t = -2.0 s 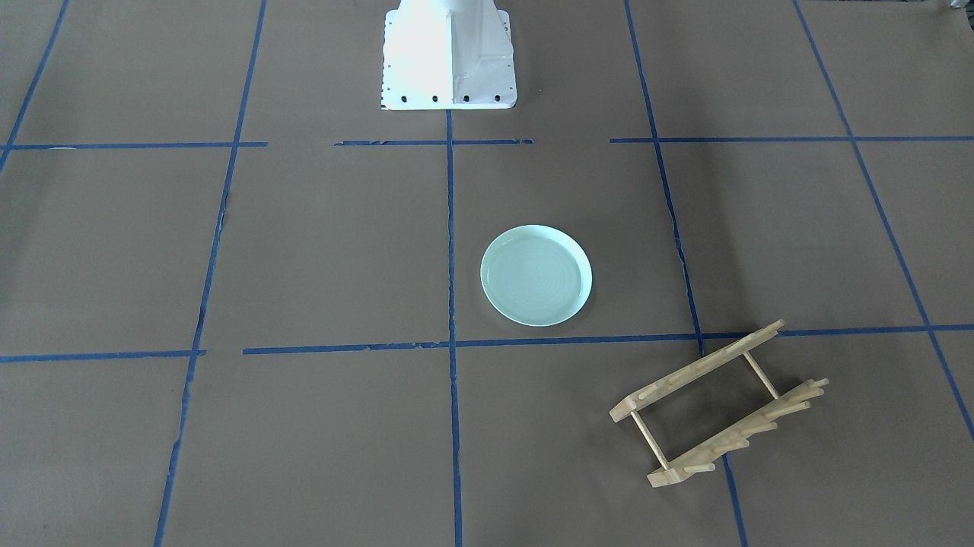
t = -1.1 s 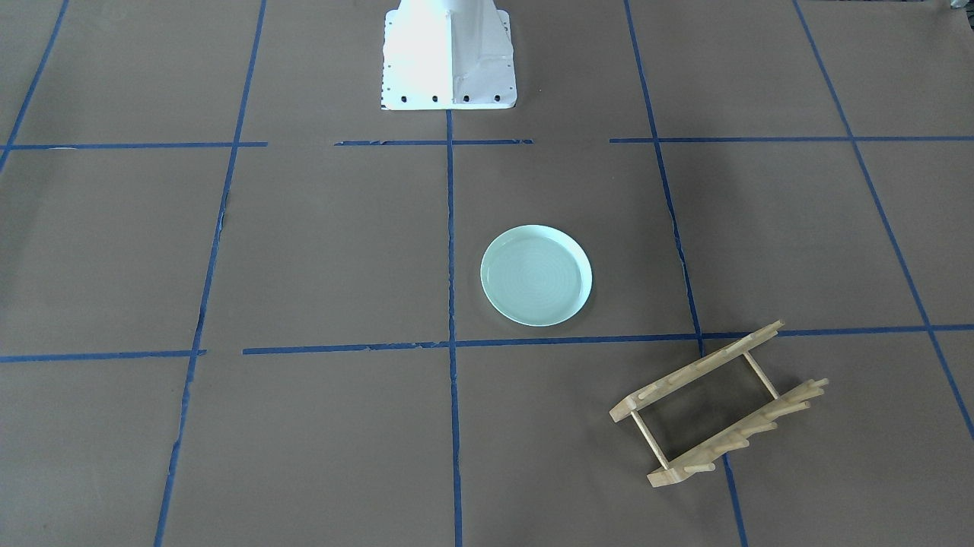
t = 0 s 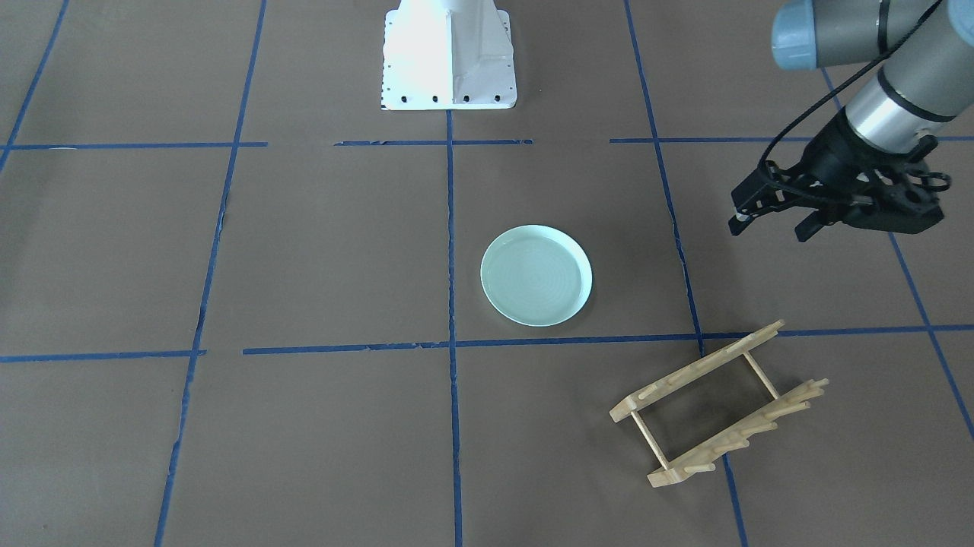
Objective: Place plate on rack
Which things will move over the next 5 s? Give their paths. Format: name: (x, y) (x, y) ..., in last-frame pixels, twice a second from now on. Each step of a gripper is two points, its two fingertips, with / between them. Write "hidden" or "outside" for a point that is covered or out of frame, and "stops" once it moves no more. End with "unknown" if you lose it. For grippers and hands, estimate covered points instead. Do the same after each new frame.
robot's left gripper: (762, 240)/(701, 233) (635, 240)/(576, 237) (559, 261)/(500, 264) (524, 269)/(470, 275) (513, 269)/(466, 275) (509, 275)/(467, 279) (507, 277)/(471, 280) (504, 278)/(474, 280) (499, 279)/(472, 281) (496, 279)/(473, 280) (484, 279)/(482, 279)

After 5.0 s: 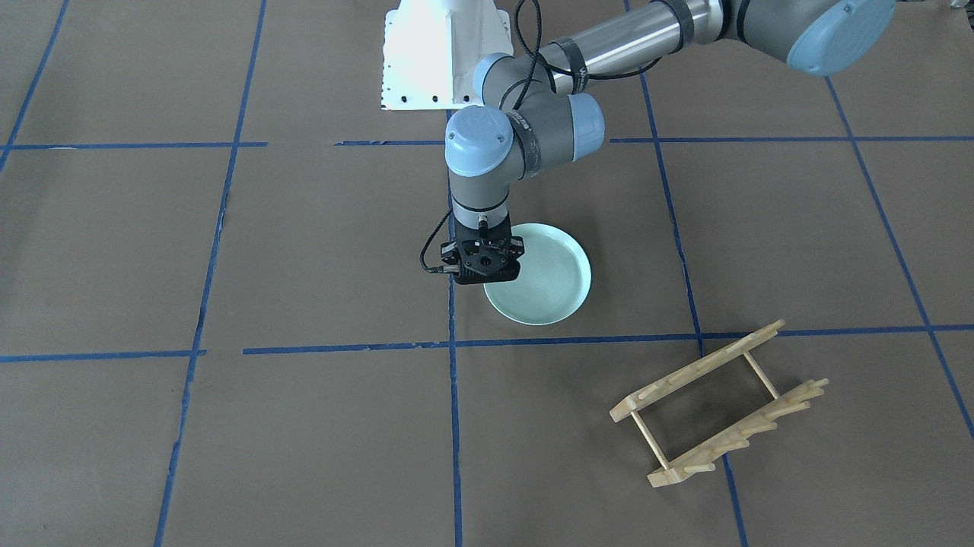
pale green plate: (536, 273) (579, 247) (623, 220) (663, 199) (691, 194) (720, 189) (731, 220) (739, 257) (749, 301) (760, 355) (767, 387)
robot's left gripper: (484, 279)/(482, 279) (485, 263)/(484, 263) (526, 213)/(524, 214) (610, 183)/(607, 183) (669, 156)/(668, 156) (699, 146)/(697, 145) (729, 158)/(728, 156) (739, 183)/(738, 181) (756, 247)/(756, 245) (770, 307)/(770, 306) (783, 352)/(783, 351)

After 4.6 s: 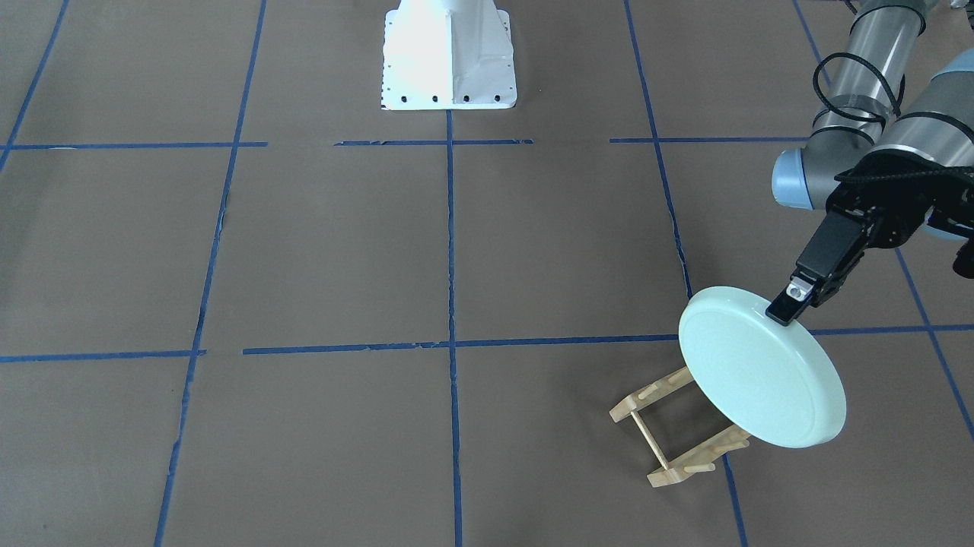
pale green plate: (762, 368) (769, 393) (775, 419) (769, 428) (754, 424) (739, 420) (732, 415) (728, 414) (724, 415) (723, 416) (712, 417)
robot's left gripper: (773, 320)/(774, 319) (787, 363)/(787, 362) (790, 390)/(790, 389) (784, 397)/(784, 396) (762, 392)/(762, 391) (742, 386)/(742, 385) (735, 383)/(735, 382) (722, 378)/(721, 378) (723, 384)/(722, 383) (724, 386)/(723, 385) (731, 391)/(724, 380)

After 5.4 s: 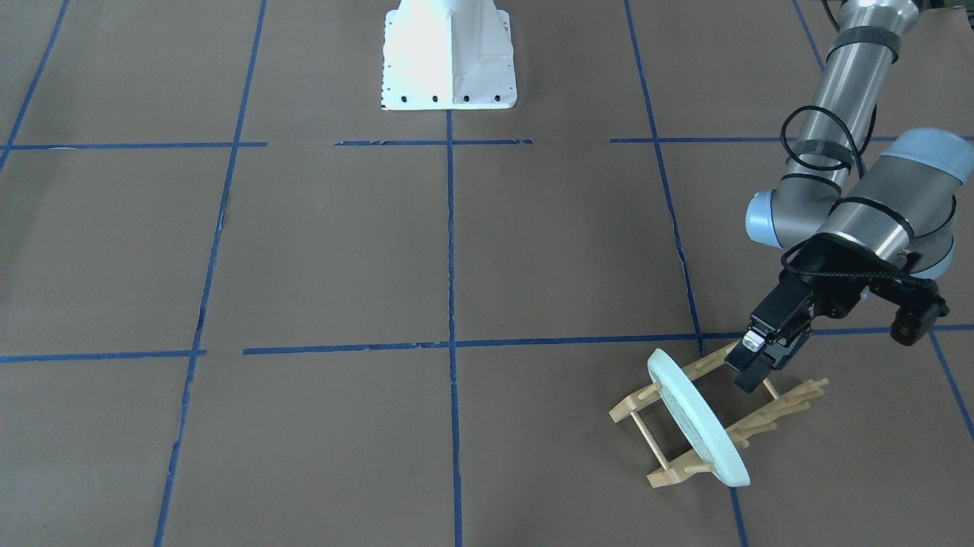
robot's left gripper: (740, 389)/(730, 368) (776, 394)/(753, 369) (874, 376)/(823, 352) (927, 322)/(862, 304) (954, 291)/(885, 278) outside/(942, 263) outside outside outside outside outside

